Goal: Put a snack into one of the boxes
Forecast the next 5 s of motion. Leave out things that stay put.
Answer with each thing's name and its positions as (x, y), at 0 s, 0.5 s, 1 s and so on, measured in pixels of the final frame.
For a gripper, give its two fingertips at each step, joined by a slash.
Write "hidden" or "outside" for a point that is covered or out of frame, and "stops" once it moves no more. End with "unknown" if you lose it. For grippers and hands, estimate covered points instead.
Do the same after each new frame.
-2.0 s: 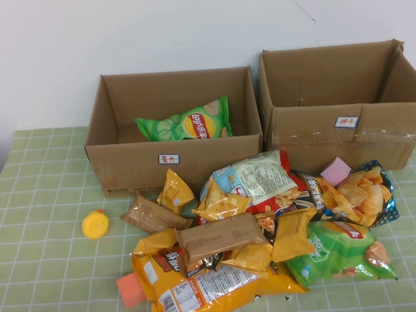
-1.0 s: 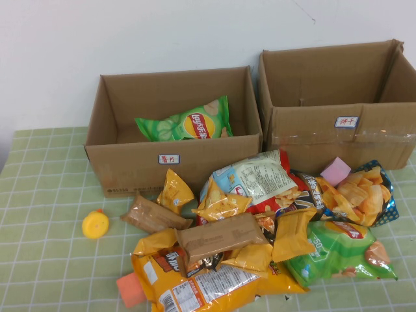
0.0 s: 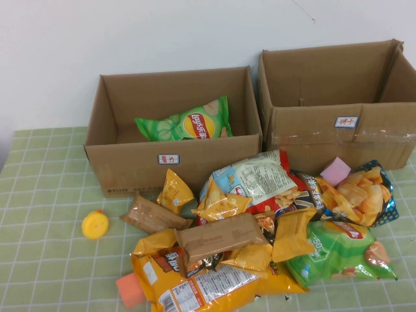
brown snack packet: (221, 238) (221, 238) (221, 238) (221, 238) (221, 238) (222, 237) (223, 235) (238, 200) (281, 102) (310, 35) (300, 53)
robot's left gripper: outside (40, 262)/(40, 262) (97, 226)/(97, 226) (193, 216)/(209, 244) (220, 211)/(240, 240) (222, 228)/(241, 258) (226, 222)/(240, 246) (235, 222)/(248, 243) (291, 74)/(314, 94) (299, 24)/(326, 34) (287, 59)/(312, 66)

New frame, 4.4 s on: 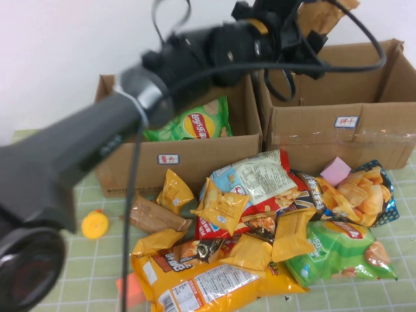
brown snack packet: (312, 31) (302, 50) hidden hidden hidden hidden hidden hidden hidden hidden hidden
small yellow snack packet: (221, 206) (221, 206) (221, 206) (221, 206) (221, 213) (221, 219) (221, 220) (219, 225) (217, 231) (215, 206) (265, 112)
robot's left gripper: (303, 20)/(330, 32) (287, 58)/(312, 66) (298, 36)/(329, 53) (251, 114)/(252, 115) (230, 188)/(230, 188) (219, 187)/(246, 211) (216, 180)/(246, 205) (216, 202)/(246, 226) (212, 215)/(239, 237) (221, 215)/(230, 223) (265, 102)/(278, 109)

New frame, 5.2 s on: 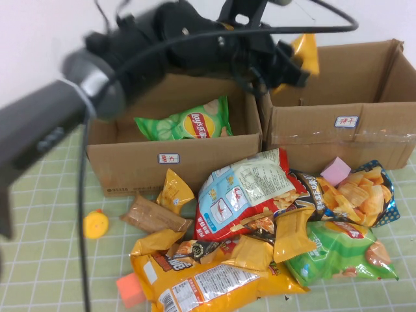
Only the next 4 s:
small yellow snack packet: (297, 63) (309, 70) hidden hidden hidden hidden hidden hidden hidden
robot's left gripper: (293, 53)/(307, 56) (308, 64)/(321, 66) (304, 52)/(333, 60) (231, 22)/(232, 22) (161, 5)/(161, 5) (84, 175)/(84, 175) (10, 222)/(10, 223) outside outside

